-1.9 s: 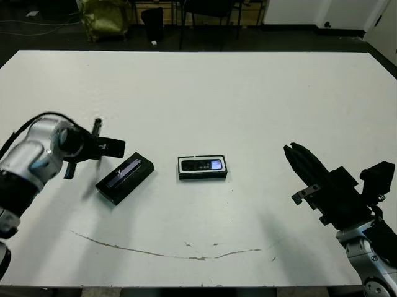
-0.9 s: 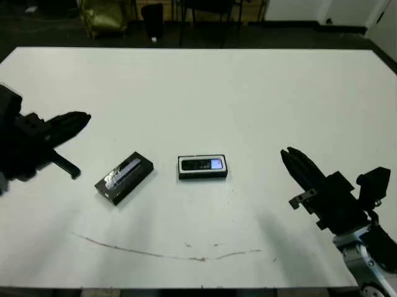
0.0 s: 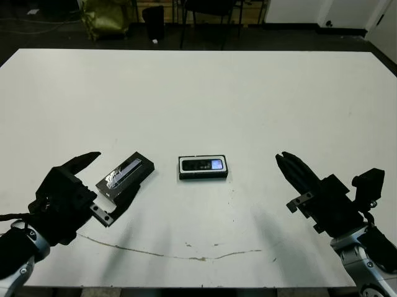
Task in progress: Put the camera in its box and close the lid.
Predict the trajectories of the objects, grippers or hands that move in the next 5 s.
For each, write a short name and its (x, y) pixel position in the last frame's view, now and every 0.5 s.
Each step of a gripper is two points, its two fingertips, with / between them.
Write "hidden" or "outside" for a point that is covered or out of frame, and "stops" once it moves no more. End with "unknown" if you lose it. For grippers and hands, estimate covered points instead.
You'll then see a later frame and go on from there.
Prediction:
left gripper: (101, 153)/(140, 184) (103, 151)/(136, 184) (105, 150)/(132, 184) (109, 155)/(138, 187) (109, 161)/(138, 190) (107, 164)/(136, 190) (105, 166)/(135, 191) (105, 169)/(135, 193) (103, 170)/(133, 193) (105, 172)/(135, 195) (111, 175)/(135, 197)
right gripper: (276, 155)/(282, 152) (274, 155)/(280, 153) (273, 155)/(279, 153) (271, 155)/(277, 153) (268, 155)/(273, 152) stops

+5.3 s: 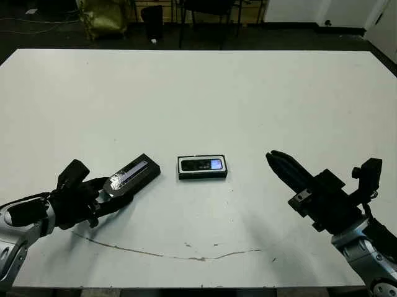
black box lid: (131, 178) (130, 154) (151, 135) (188, 130) (202, 134) (205, 150) (205, 156) (205, 156) (206, 160) (205, 162) (203, 163)
left gripper: (112, 178)/(133, 197) (110, 155)/(132, 174) (131, 132)/(150, 154) (170, 119)/(180, 148) (185, 122)/(191, 150) (189, 137)/(190, 163) (189, 142)/(189, 168) (190, 142)/(190, 168) (191, 146)/(190, 172) (189, 149)/(189, 175) (189, 149)/(188, 175)
right gripper: (267, 153)/(272, 150) (266, 155)/(272, 152) (269, 157)/(275, 154) (275, 159)/(281, 156) (275, 161)/(280, 158) (275, 161)/(280, 159) stops

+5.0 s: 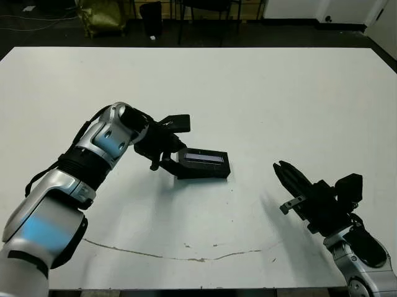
left gripper: (189, 149)/(188, 175) (185, 152)/(188, 179) (185, 154)/(188, 182) (184, 154)/(186, 185) (172, 153)/(173, 191) (132, 155)/(137, 192) (150, 137)/(160, 157) (208, 123)/(215, 126) (203, 152)/(210, 153) (198, 164)/(203, 165) (160, 143)/(166, 144)
right gripper: (274, 163)/(279, 161) (274, 164)/(280, 162) (274, 165)/(280, 163) (273, 166)/(280, 164) (273, 166)/(279, 164) (273, 166)/(280, 163) (274, 165)/(280, 162) (274, 163)/(280, 161) (273, 165)/(279, 163) (272, 163)/(278, 161) (283, 151)/(289, 149)

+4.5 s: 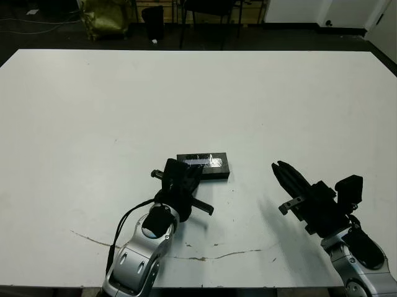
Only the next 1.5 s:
left gripper: (198, 164)/(203, 165) (160, 143)/(166, 144) (123, 121)/(129, 122) (100, 108)/(107, 109)
right gripper: (272, 163)/(278, 161) (283, 151)/(289, 149) (294, 138)/(300, 137) (300, 131)/(307, 130)

